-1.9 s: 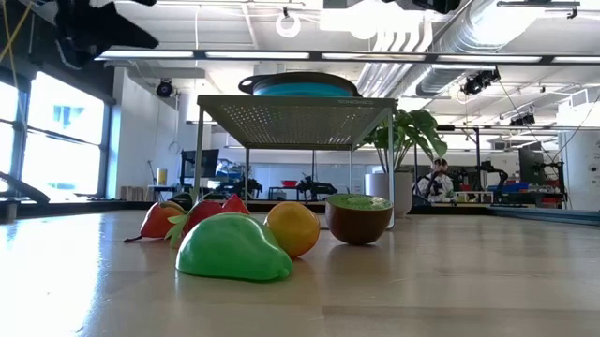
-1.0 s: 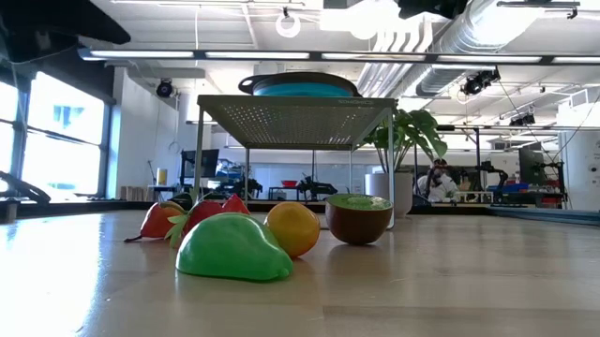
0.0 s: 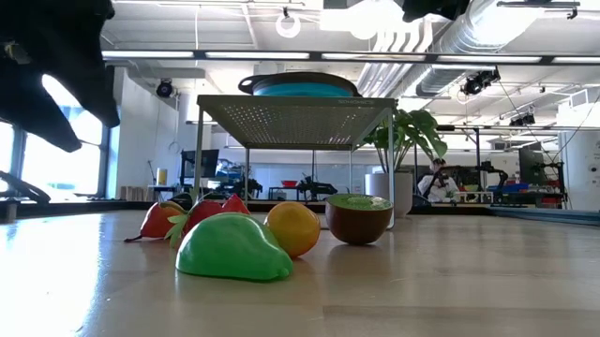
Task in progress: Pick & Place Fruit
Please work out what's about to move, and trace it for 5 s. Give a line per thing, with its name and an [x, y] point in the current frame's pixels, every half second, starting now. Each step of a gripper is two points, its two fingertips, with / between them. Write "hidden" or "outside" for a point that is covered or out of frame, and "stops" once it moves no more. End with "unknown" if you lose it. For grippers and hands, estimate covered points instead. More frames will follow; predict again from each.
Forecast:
robot's left gripper: [78, 133]/[115, 110] [85, 136]/[120, 114] [95, 153]/[132, 139] [90, 164]/[147, 143] [91, 168]/[149, 146] [120, 204]/[179, 181] [158, 210]/[209, 192] [144, 236]/[196, 223] [139, 238]/[191, 226] [138, 233]/[192, 221] [132, 234]/[177, 226]
robot's right gripper: [410, 13]/[409, 22] [406, 18]/[406, 25] [404, 22]/[404, 29] stops

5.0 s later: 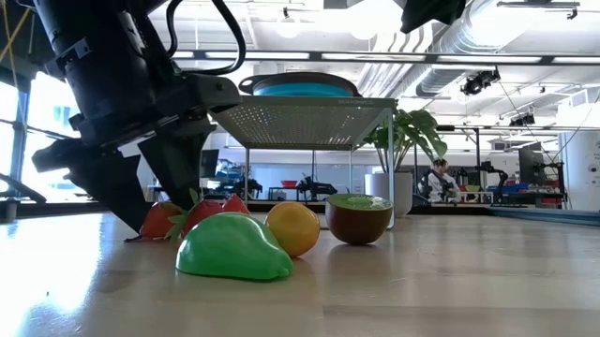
red toy pear: [162, 221] [162, 221] [161, 221] [154, 221] [131, 219] [125, 146] [151, 58] [185, 7] [222, 15] [253, 34] [277, 60]
robot's left gripper: [132, 234]/[177, 226] [125, 236]/[168, 229] [123, 237]/[161, 232] [123, 236]/[147, 235] [118, 225]/[137, 223] [125, 151]/[140, 143] [155, 65]/[163, 45] outside [227, 18]/[233, 4] [255, 40]/[261, 30] [281, 58]/[287, 49]
robot's right gripper: [407, 25]/[407, 31] [407, 25]/[407, 31] [407, 25]/[407, 31] [406, 26]/[406, 32] [406, 26]/[406, 32] [405, 25]/[405, 32] [384, 7]/[384, 14] outside/[355, 3] outside/[340, 1] [339, 14]/[343, 18] [352, 45]/[356, 47]

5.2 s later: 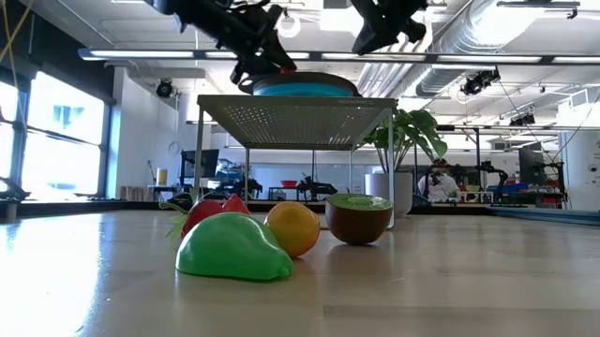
robot's left gripper: [289, 67]/[296, 60] [291, 76]/[298, 69] [286, 79]/[299, 71] [276, 62]/[286, 51] [293, 40]/[296, 36] [268, 1]/[268, 1] outside outside outside outside outside
robot's right gripper: [354, 50]/[359, 52] [359, 56]/[363, 58] [357, 56]/[360, 57] [353, 52]/[357, 54] [338, 28]/[342, 31] [341, 20]/[344, 25] [391, 25]/[396, 32] [490, 9]/[496, 19] outside/[566, 4] outside outside

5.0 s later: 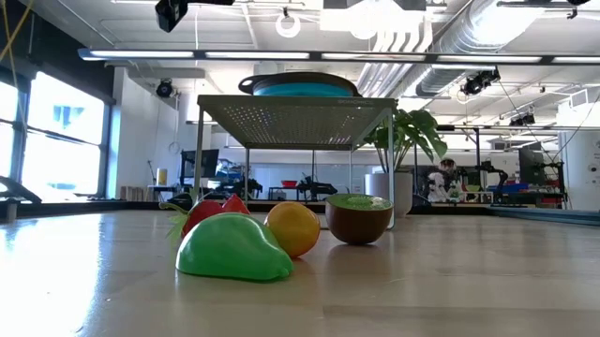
small red toy fruit with stem: hidden hidden hidden hidden hidden hidden [499, 1] hidden hidden [337, 17] [335, 63]
robot's right gripper: outside outside outside outside outside outside outside/[545, 12] outside outside [336, 7]/[343, 17] [331, 62]/[339, 67]

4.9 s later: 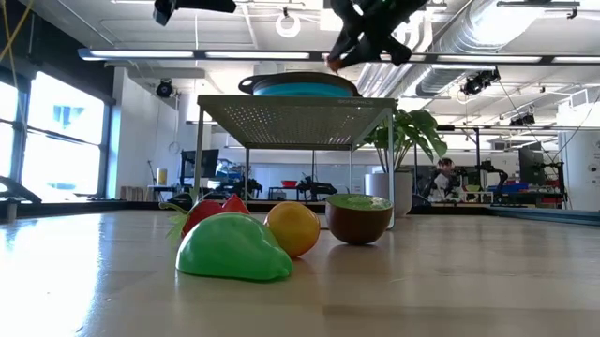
robot's right gripper: [330, 56]/[338, 62] [338, 77]/[345, 81] [336, 77]/[344, 81] [332, 66]/[344, 74] outside/[349, 4] outside outside outside outside outside [479, 21]/[479, 21]

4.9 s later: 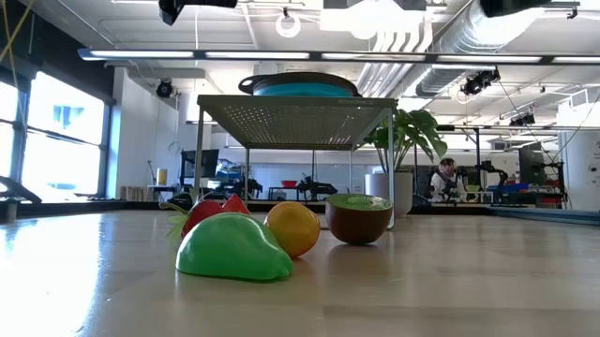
robot's left gripper: outside outside outside outside [232, 3]/[232, 3] [232, 3]/[232, 3] [232, 3]/[232, 3] [229, 8]/[229, 8] stops
robot's right gripper: outside [528, 48]/[528, 48] outside outside outside outside outside outside outside outside [542, 61]/[562, 82]

